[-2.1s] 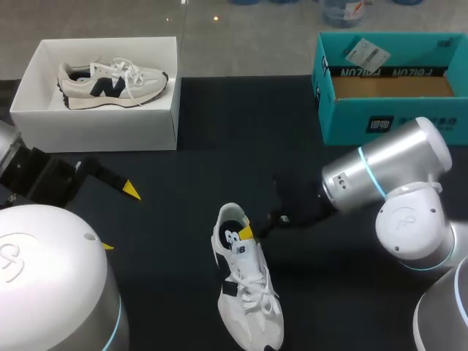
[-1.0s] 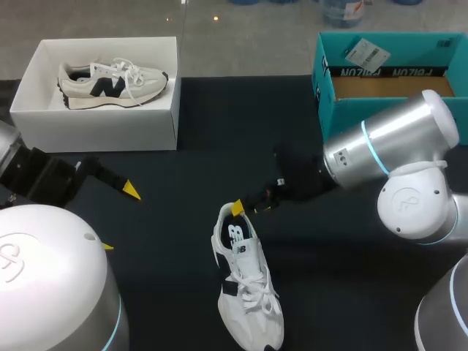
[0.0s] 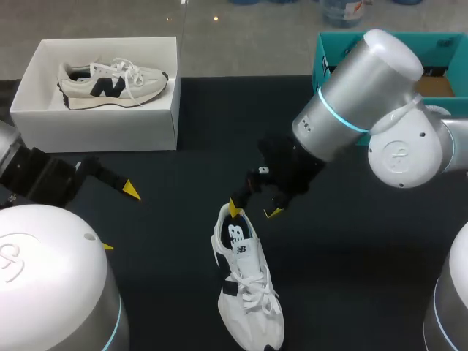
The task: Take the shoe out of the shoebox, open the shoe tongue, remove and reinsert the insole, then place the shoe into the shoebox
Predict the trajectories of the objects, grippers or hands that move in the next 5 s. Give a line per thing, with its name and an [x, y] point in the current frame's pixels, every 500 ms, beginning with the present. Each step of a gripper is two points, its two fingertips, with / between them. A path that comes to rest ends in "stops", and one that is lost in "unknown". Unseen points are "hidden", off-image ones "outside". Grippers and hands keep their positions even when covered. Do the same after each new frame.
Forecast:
robot's right gripper: [232, 215]/[264, 215] [233, 215]/[257, 214] [236, 221]/[236, 221] [241, 226]/[241, 226] [245, 229]/[245, 229] [242, 232]/[242, 232] [247, 227]/[247, 227] [246, 230]/[246, 230] [246, 227]/[246, 227] [242, 236]/[242, 236] [239, 238]/[239, 238]

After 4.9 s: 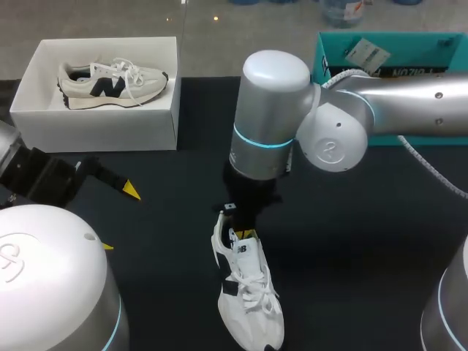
robot's right gripper: [239, 238]/[239, 238] [237, 241]/[237, 241] [229, 258]/[229, 258] [235, 253]/[235, 253] [243, 245]/[243, 245] [241, 256]/[241, 256] [233, 258]/[247, 257] [229, 256]/[245, 254] [223, 258]/[250, 255] [216, 257]/[255, 253] [215, 251]/[254, 246]

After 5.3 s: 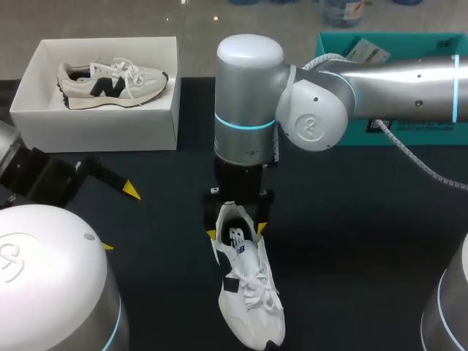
robot's right gripper: [215, 239]/[253, 233] [231, 224]/[253, 219] [242, 246]/[242, 246] [239, 258]/[239, 258] [242, 244]/[242, 244] [243, 224]/[253, 216] [234, 233]/[262, 208] [234, 238]/[248, 208] [242, 240]/[240, 204] [239, 237]/[235, 200] [241, 231]/[233, 196]

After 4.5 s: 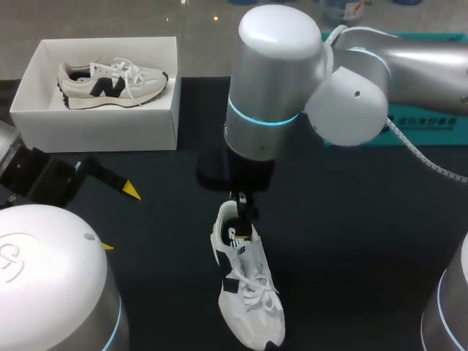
white sneaker: [248, 278] [248, 278] [248, 278] [248, 278] [248, 278] [248, 278] [251, 278] [256, 267] [266, 249] [292, 204] [301, 191]
robot's right gripper: [239, 237]/[235, 200] [241, 231]/[233, 196] [238, 224]/[229, 192] [234, 228]/[226, 198] [234, 227]/[227, 199] [230, 224]/[226, 208] [230, 222]/[228, 214] [226, 217]/[226, 213] [242, 184]/[241, 180] [266, 137]/[265, 133] [271, 125]/[269, 120]

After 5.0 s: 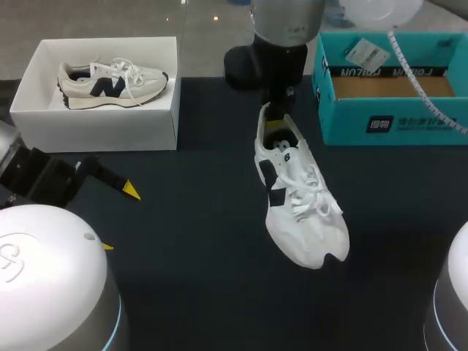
white sneaker: [301, 191] [301, 191] [330, 181] [379, 159] [410, 138] [430, 119] [449, 100] [448, 97] [448, 96] [438, 96] [405, 83]
robot's right gripper: [271, 125]/[269, 120] [271, 125]/[270, 121] [293, 117]/[291, 113] [352, 100]/[351, 97] [401, 73]/[399, 70] [413, 59]/[411, 56] [423, 50]/[422, 47] [422, 48]/[420, 45] [422, 48]/[420, 45] [421, 48]/[420, 45] [418, 41]/[418, 38]

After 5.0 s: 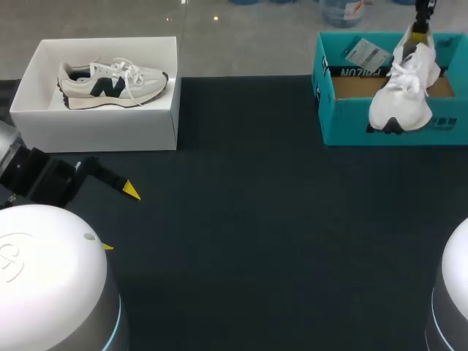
white sneaker: [405, 83] [387, 77] [386, 78] [384, 76] [385, 72] [393, 72] [402, 69] [405, 71] [415, 63] [422, 57] [420, 55]
robot's right gripper: [418, 41]/[418, 38] [424, 47]/[427, 45] [425, 50]/[428, 48] [426, 51]/[429, 49] [441, 54]/[444, 53] [454, 60]/[458, 59] [467, 62]/outside outside outside outside outside

